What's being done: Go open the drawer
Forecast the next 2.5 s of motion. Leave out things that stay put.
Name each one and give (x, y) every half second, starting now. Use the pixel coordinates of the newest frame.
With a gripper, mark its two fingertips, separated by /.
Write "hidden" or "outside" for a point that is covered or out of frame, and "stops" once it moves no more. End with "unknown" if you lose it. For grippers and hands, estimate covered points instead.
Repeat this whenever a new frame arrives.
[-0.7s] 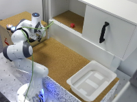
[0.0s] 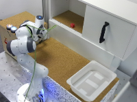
gripper: (42, 39)/(36, 34) (43, 40)/(38, 35) (43, 41)/(38, 36) (43, 41)/(38, 36) (41, 39)/(39, 37) (41, 38)/(39, 37)

